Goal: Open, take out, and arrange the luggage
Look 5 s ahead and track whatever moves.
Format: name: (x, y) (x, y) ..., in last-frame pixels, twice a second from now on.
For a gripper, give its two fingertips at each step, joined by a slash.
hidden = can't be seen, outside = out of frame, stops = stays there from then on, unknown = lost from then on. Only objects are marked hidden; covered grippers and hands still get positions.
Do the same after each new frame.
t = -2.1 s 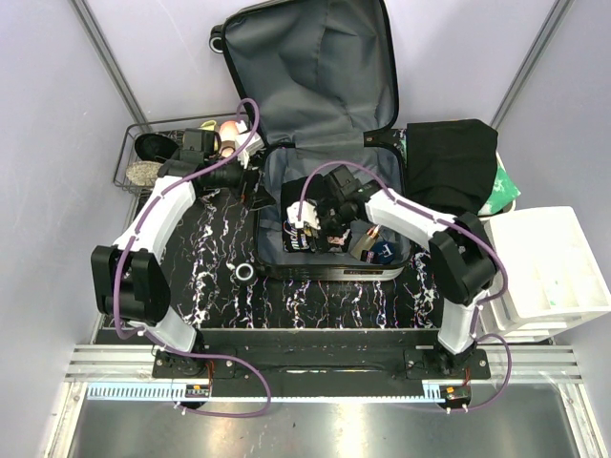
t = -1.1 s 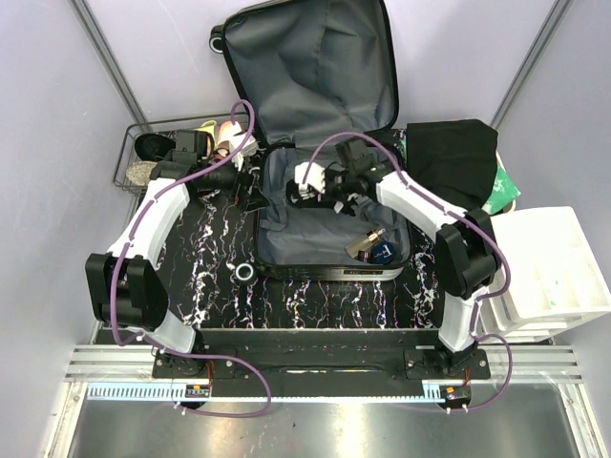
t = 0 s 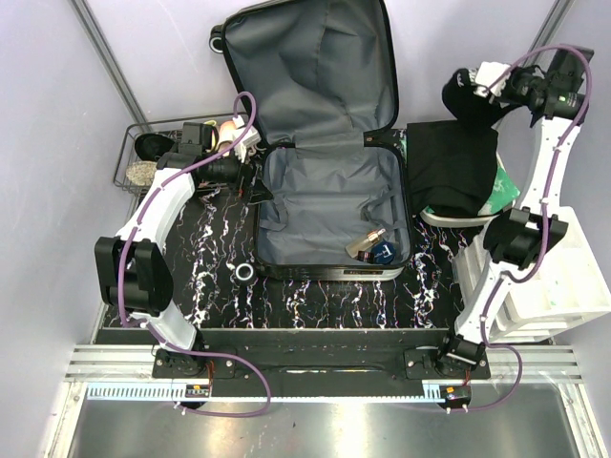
black floral-print T-shirt: (472, 99) (464, 150) (466, 150) (466, 150) (466, 150) (466, 150) (466, 150) (466, 150) (466, 150) (467, 149) (481, 134)
white laundry basket: (462, 179) (462, 179) (462, 179) (462, 179) (462, 179) (462, 179) (462, 179) (462, 179) (462, 179) (462, 179) (472, 163)
plain black folded garment: (452, 167) (452, 167) (452, 167) (452, 167) (452, 167) (452, 167) (452, 167) (452, 167) (452, 167) (452, 167) (463, 152)
green and white garment: (487, 185) (487, 185) (487, 185) (487, 185) hidden hidden hidden (487, 185) (487, 185) (488, 184) (496, 167)
robot's left gripper: (260, 181)/(274, 197) (261, 183)/(275, 198) (275, 186)/(288, 207) (335, 202)/(346, 224) (358, 232)/(366, 249) (364, 236)/(373, 254) (364, 235)/(373, 255) (359, 191)/(370, 216) (331, 191)/(345, 211) (321, 188)/(336, 205) (310, 186)/(326, 202)
robot's right gripper: (489, 73)/(489, 72) (459, 173)/(461, 160) (465, 167)/(473, 131) (440, 145)/(473, 119) (449, 197)/(487, 190) (477, 225)/(521, 221) (479, 233)/(517, 231) (454, 195)/(487, 188) (429, 221)/(450, 215) (419, 220)/(437, 219) (435, 199)/(451, 201)

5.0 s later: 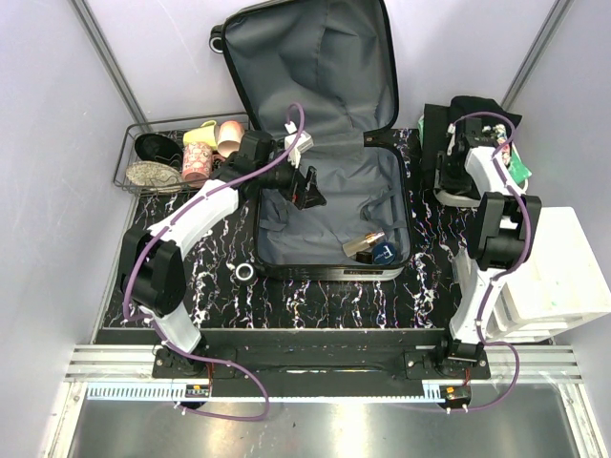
white drawer organizer: (535, 273) (535, 273) (535, 273) (535, 273) (535, 273) (535, 273) (532, 269) (526, 253) (521, 239) stops
robot's left gripper: (309, 187)/(326, 203) (307, 191)/(323, 208) (311, 197)/(325, 215) (320, 204)/(332, 224) (319, 205)/(330, 226) (322, 196)/(333, 217) (322, 196)/(334, 216) (323, 191)/(335, 211) (321, 190)/(333, 211) (341, 209)/(348, 232) (355, 241)/(361, 258)
robot's right gripper: (439, 192)/(454, 193) (434, 185)/(458, 185) (471, 179)/(511, 170) (534, 205)/(565, 199) (511, 235)/(537, 231) (511, 234)/(545, 228) (495, 229)/(527, 225) (488, 203)/(518, 199) (485, 183)/(517, 181) (479, 183)/(515, 176) (463, 194)/(493, 194)

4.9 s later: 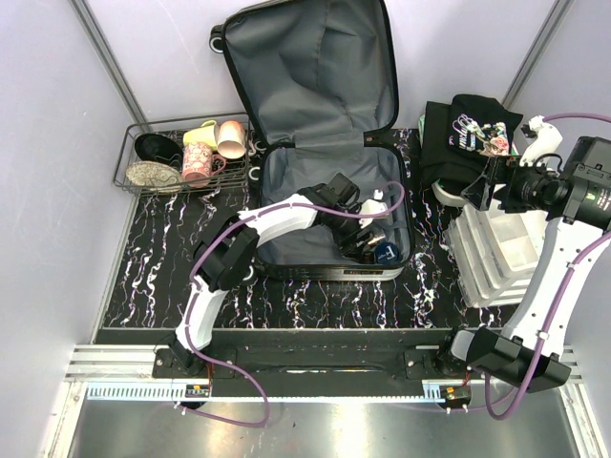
amber perfume bottle: (366, 243) (368, 243) (368, 241) (355, 184) (358, 182) (361, 183) (363, 183) hidden hidden hidden hidden
small black jar: (367, 258) (370, 257) (369, 256) (345, 250) (329, 247) stops
robot's left gripper: (354, 241)/(359, 258) (358, 241)/(363, 255) (356, 240)/(361, 250) (343, 191)/(350, 200) (354, 188)/(360, 197) (356, 187)/(361, 196) (340, 182)/(355, 207) (339, 177)/(354, 202) (349, 175)/(363, 198) (346, 177)/(361, 199) (334, 197)/(343, 220)
robot's right gripper: (463, 194)/(493, 194) (462, 194)/(493, 195) (457, 192)/(485, 193) (414, 180)/(435, 183) (360, 178)/(378, 175) (355, 181)/(363, 180) (382, 167)/(393, 163) (522, 175)/(542, 179) (585, 200)/(603, 210) (574, 193)/(590, 203) (549, 191)/(583, 211)

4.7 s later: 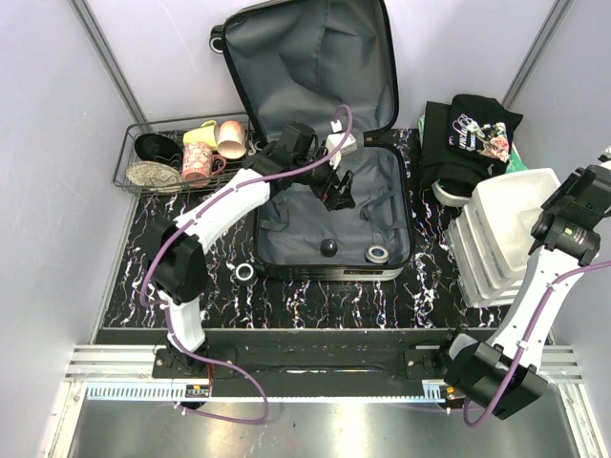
small black jar: (328, 247) (328, 247) hidden hidden hidden (340, 190) (335, 196) (325, 209) (327, 217) stops
robot's left gripper: (339, 184)/(354, 205) (335, 217)/(337, 239) (332, 241)/(323, 264) (335, 243)/(326, 257) (335, 223)/(331, 238) (341, 182)/(343, 197) (333, 186)/(338, 199) (323, 206)/(330, 215) (306, 200)/(321, 217) (272, 166)/(292, 182) (271, 173)/(291, 188)
robot's right gripper: (564, 199)/(580, 209) (548, 176)/(591, 196) (524, 149)/(570, 159) (515, 154)/(557, 164) (482, 154)/(518, 157) (395, 180)/(419, 162) (377, 200)/(399, 180) (374, 196)/(398, 183) (356, 199)/(378, 188) (320, 214)/(340, 200) (319, 221)/(337, 208)

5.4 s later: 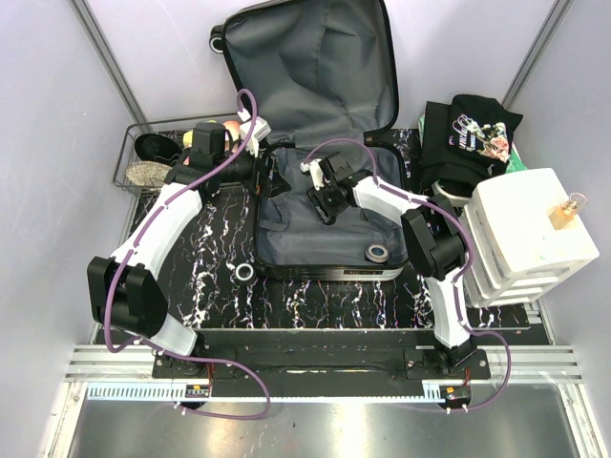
small black jar: (327, 217) hidden hidden hidden hidden (535, 196) stops
round blue-lidded jar: (377, 254) (377, 254) (377, 254) (377, 254) (377, 254) (377, 254) (377, 254) (377, 254) (377, 254) (376, 248) (363, 229)
robot's left gripper: (271, 173)/(291, 188) (280, 171)/(297, 185) (293, 174)/(308, 189) (301, 173)/(315, 188) (298, 177)/(312, 193) (297, 178)/(311, 194) (295, 179)/(309, 195) (279, 184)/(293, 199) (276, 192)/(288, 210) (273, 191)/(286, 209) (278, 183)/(289, 205)
robot's right gripper: (323, 219)/(333, 210) (350, 185)/(362, 176) (474, 161)/(494, 155) (520, 180)/(541, 174) (525, 184)/(545, 178) (516, 180)/(551, 168) (412, 176)/(435, 156) (370, 253)/(379, 237) (373, 263)/(383, 244) (373, 263)/(382, 248) (355, 215)/(366, 201)

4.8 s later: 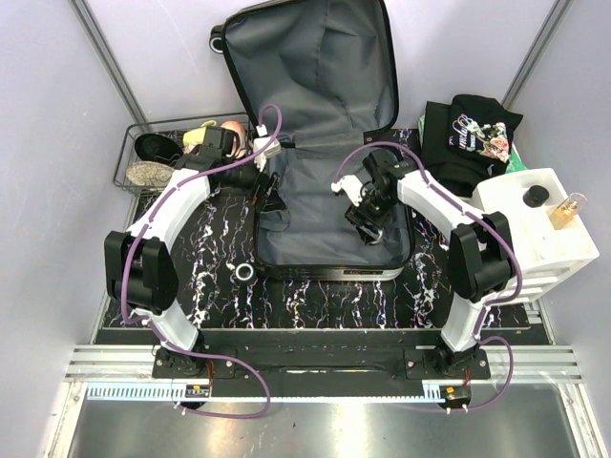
round blue-lidded jar: (372, 235) (350, 221) (333, 219) (327, 225) (325, 197) (335, 183) (337, 181) hidden hidden hidden hidden
robot's left gripper: (274, 188)/(287, 208) (295, 179)/(299, 211) (334, 216)/(321, 249) (332, 237)/(329, 244) (324, 197)/(327, 205) (336, 178)/(338, 179) (337, 181)/(339, 181) (337, 182)/(338, 182) (313, 168)/(324, 170) (309, 161)/(321, 164) (310, 168)/(320, 171)
robot's right gripper: (365, 243)/(375, 227) (347, 186)/(355, 175) (328, 238)/(328, 224) (325, 247)/(324, 234) (371, 197)/(386, 171) (342, 211)/(354, 171) (332, 202)/(344, 162) (330, 194)/(337, 168) (356, 178)/(370, 155) (462, 188)/(489, 179) (491, 195)/(517, 191)

